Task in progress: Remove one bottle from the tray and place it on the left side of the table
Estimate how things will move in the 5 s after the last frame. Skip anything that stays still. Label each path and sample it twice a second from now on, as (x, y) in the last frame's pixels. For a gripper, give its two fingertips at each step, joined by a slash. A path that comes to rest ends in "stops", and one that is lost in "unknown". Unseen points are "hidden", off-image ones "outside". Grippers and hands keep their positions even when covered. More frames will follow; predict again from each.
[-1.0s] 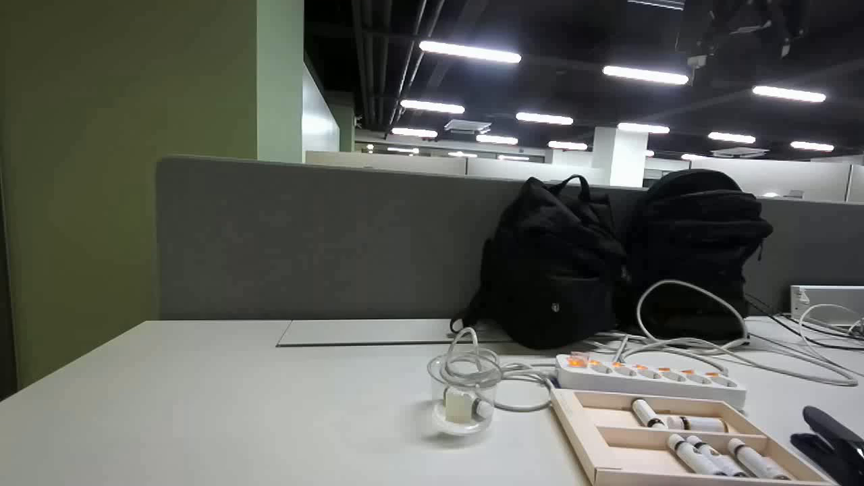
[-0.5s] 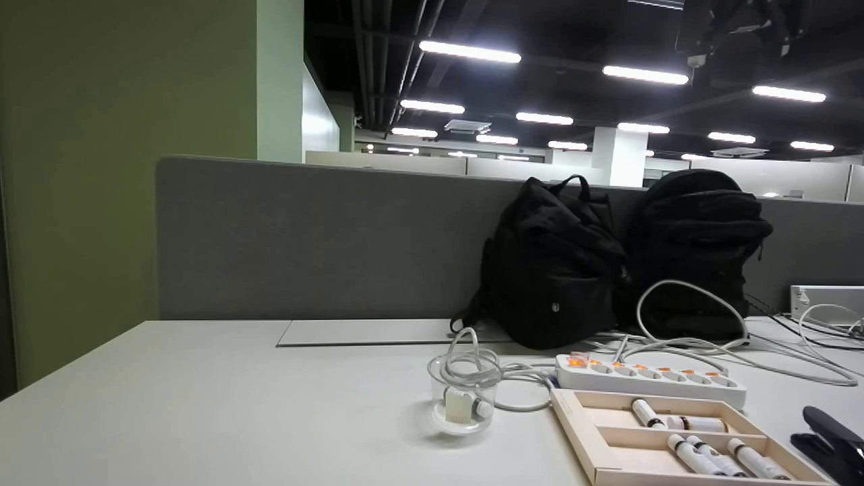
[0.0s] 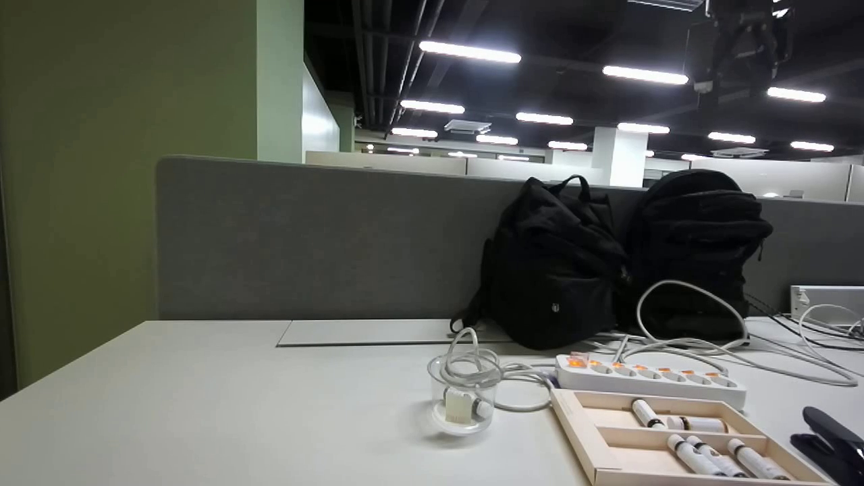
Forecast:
small white bottle with dark band: (697, 424) (697, 424) (697, 424) (697, 424) (697, 424) (697, 424) (696, 424) (694, 423) (689, 420) (654, 397) (597, 368)
black robot gripper: (705, 111)/(763, 88) (720, 191)/(747, 175) (719, 222)/(738, 211) (724, 273)/(743, 275) (736, 352)/(780, 377) (730, 363)/(774, 386) (706, 385)/(746, 407) (698, 407)/(726, 421) (690, 421)/(706, 429) (656, 399)/(671, 407) (598, 370)/(612, 376)

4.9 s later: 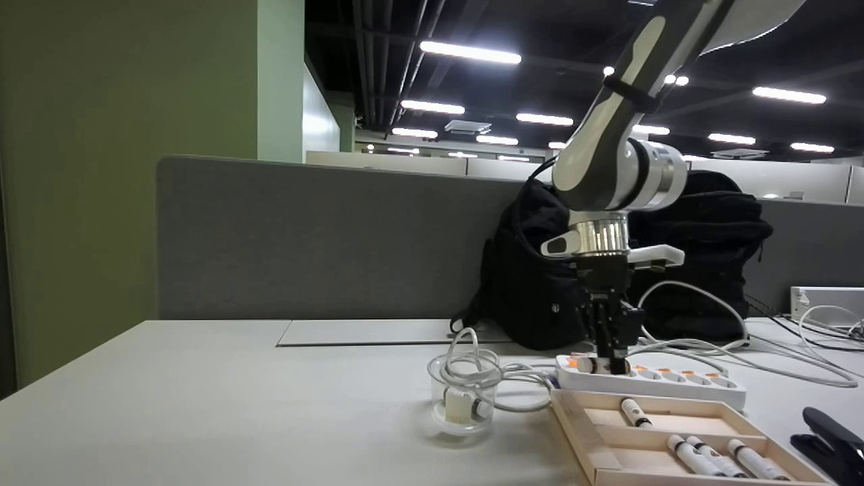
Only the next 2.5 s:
small white bottle with dark band: (603, 366) (581, 373) (558, 381) (536, 377) (524, 379) (522, 385)
black robot gripper: (605, 369)/(618, 375) (579, 373)/(594, 378) (553, 377)/(570, 382) (531, 374)/(548, 377) (514, 367)/(536, 373) (506, 362)/(535, 373)

